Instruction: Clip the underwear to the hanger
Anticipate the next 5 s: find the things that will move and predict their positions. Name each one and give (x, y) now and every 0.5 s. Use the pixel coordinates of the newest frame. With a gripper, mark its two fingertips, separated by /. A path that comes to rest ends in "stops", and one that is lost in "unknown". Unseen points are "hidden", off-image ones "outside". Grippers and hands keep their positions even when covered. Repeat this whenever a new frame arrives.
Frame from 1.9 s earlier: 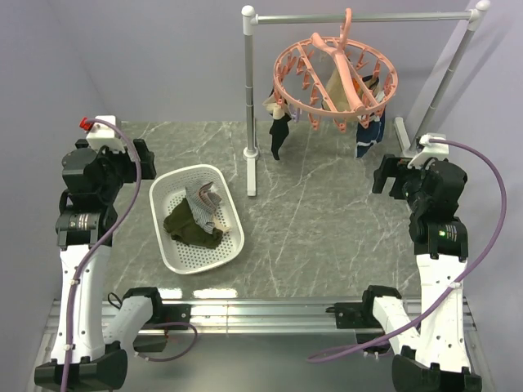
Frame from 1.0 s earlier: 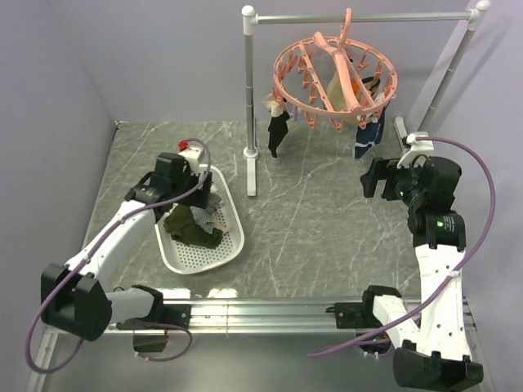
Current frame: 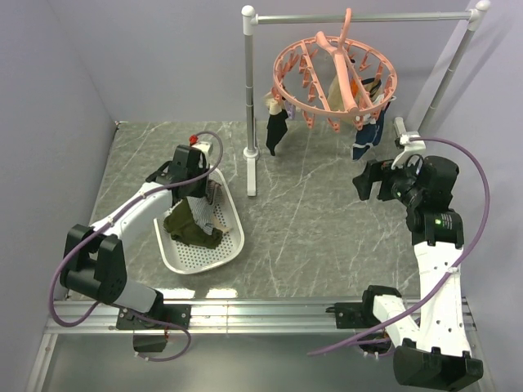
grey striped underwear: (203, 204) (218, 199) (244, 191) (274, 188) (293, 187) (291, 189) (296, 189) (307, 192) (304, 188) (311, 183) (308, 177)
robot's left gripper: (203, 190)/(203, 190) (214, 184)/(214, 184) (236, 170)/(236, 170) (270, 164)/(270, 164) (289, 160)/(289, 160) (289, 165)/(289, 165) (289, 166)/(289, 166) (282, 186)/(284, 190) (278, 193)/(277, 210) (284, 199)/(282, 223) (292, 204)/(296, 229)
robot's right gripper: (355, 178)/(383, 174) (342, 183)/(366, 171) (328, 196)/(346, 169) (315, 206)/(330, 175) (295, 193)/(309, 169) (306, 163)/(307, 162) (304, 168)/(304, 168) (315, 154)/(315, 154) (318, 147)/(318, 147) (318, 145)/(318, 145) (321, 139)/(321, 139)

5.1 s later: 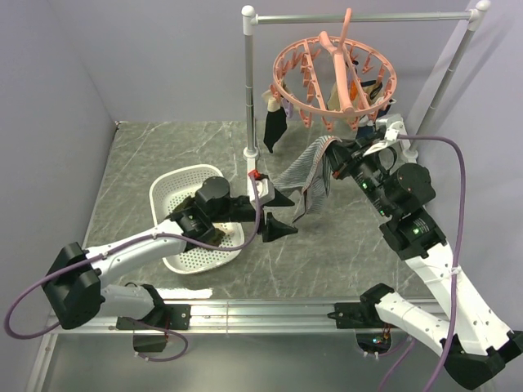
grey striped underwear: (307, 176) (314, 172) (319, 171) (321, 195) (316, 234) (318, 228) (320, 223) (320, 223) (320, 223) (314, 226) (305, 233)
robot's left gripper: (293, 204)/(297, 229) (299, 204)/(307, 225) (310, 209)/(310, 210) (273, 208)/(273, 208) (264, 231)/(264, 231) (272, 204)/(272, 204) (265, 191)/(273, 205) (268, 235)/(270, 250) (268, 236)/(269, 245) (254, 253)/(254, 253) (261, 238)/(262, 247)
robot's right gripper: (322, 137)/(322, 137) (327, 131)/(327, 131) (331, 131)/(331, 131) (366, 169)/(366, 169) (355, 218)/(355, 218) (358, 201)/(358, 201) (357, 200)/(370, 193) (345, 247)/(349, 241) (348, 249)/(351, 245) (354, 251)/(358, 247) (341, 240)/(343, 236)

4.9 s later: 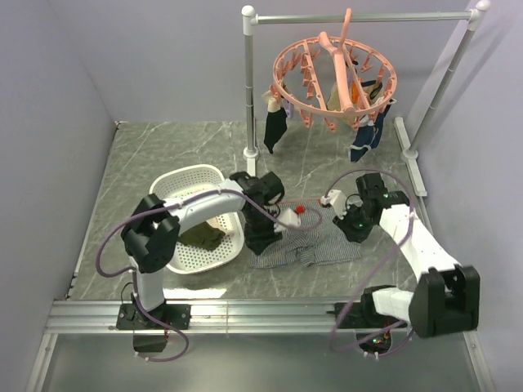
robot's left gripper: (259, 245)/(259, 254) (265, 216)/(273, 225) (266, 220)/(274, 228) (267, 218)/(275, 227) (267, 208)/(277, 218) (277, 217)/(287, 225) (271, 217)/(281, 227) (264, 158)/(282, 176) (261, 131)/(283, 149) (264, 133)/(285, 150) (259, 130)/(281, 147)
robot's right gripper: (348, 240)/(350, 237) (312, 254)/(315, 248) (308, 267)/(309, 263) (324, 282)/(324, 275) (321, 236)/(328, 224) (336, 230)/(346, 223) (344, 201)/(356, 196) (348, 171)/(376, 161) (347, 158)/(374, 148) (348, 141)/(373, 131) (340, 129)/(364, 119)

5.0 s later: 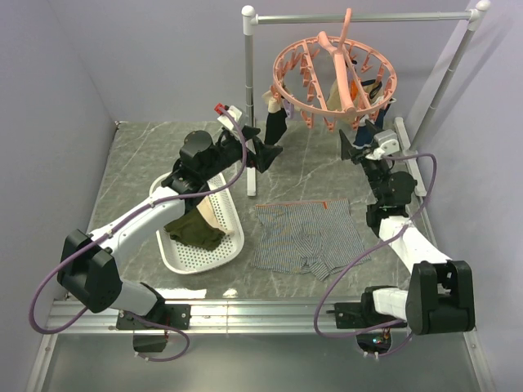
robot's left gripper: (259, 130)/(281, 147) (259, 131)/(280, 147) (260, 133)/(281, 148) (271, 140)/(285, 157) (292, 145)/(300, 157) (309, 136)/(317, 145) (329, 117)/(339, 126) (332, 124)/(339, 130) (337, 127)/(339, 129) stops
robot's right gripper: (340, 129)/(364, 119) (342, 120)/(365, 112) (346, 117)/(358, 114) (344, 110)/(351, 109) (340, 113)/(345, 114) (337, 114)/(341, 115) (336, 112)/(340, 113) (333, 113)/(337, 114) (333, 114)/(336, 115) (331, 115)/(335, 116) (331, 116)/(337, 119)

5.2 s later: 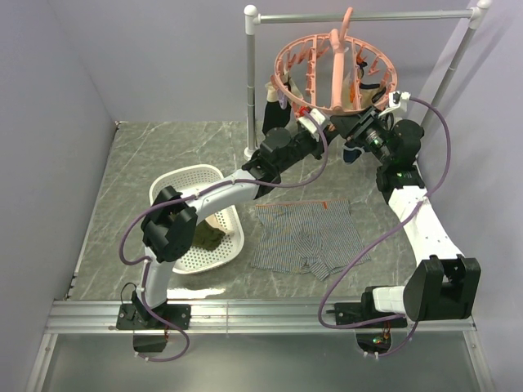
grey striped underwear: (309, 237) (309, 237) (309, 237) (309, 237) (309, 237) (309, 238) (310, 239) (307, 238) (303, 235) (301, 206) (298, 193)
robot's left gripper: (335, 129)/(338, 132) (309, 145)/(321, 160) (315, 191)/(323, 199) (310, 196)/(321, 207) (304, 194)/(314, 201) (304, 204)/(312, 206) (313, 207)/(319, 207) (322, 212)/(325, 212) (315, 203)/(315, 203) (313, 173)/(313, 173) (317, 159)/(317, 159)

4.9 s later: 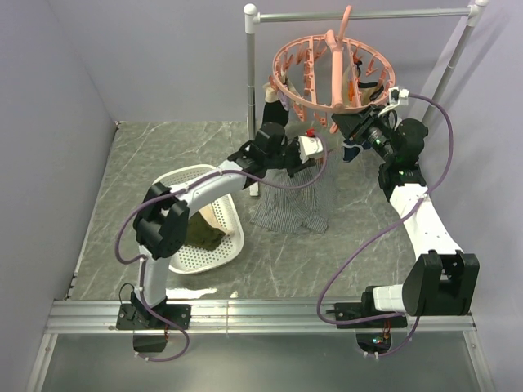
grey striped underwear: (297, 196) (301, 181) (302, 171) (303, 173) (305, 170) (308, 175) (307, 174) (309, 174) (309, 177) (305, 184) (306, 184)
pink round clip hanger: (333, 74) (332, 75) (327, 76) (325, 77) (332, 77) (335, 77) (342, 77) (347, 77) (348, 76) (344, 76) (331, 78)
robot's left gripper: (315, 163)/(315, 163) (317, 154)/(317, 154) (324, 132)/(324, 132) (324, 140)/(324, 140) (324, 141)/(324, 141) (326, 141)/(326, 141) (324, 139)/(324, 139) (325, 138)/(325, 138) (326, 140)/(326, 140) (322, 147)/(322, 147) (319, 155)/(319, 155)
robot's right gripper: (334, 115)/(338, 115) (328, 117)/(332, 116) (326, 119)/(330, 117) (327, 118)/(330, 116) (326, 119)/(330, 117) stops

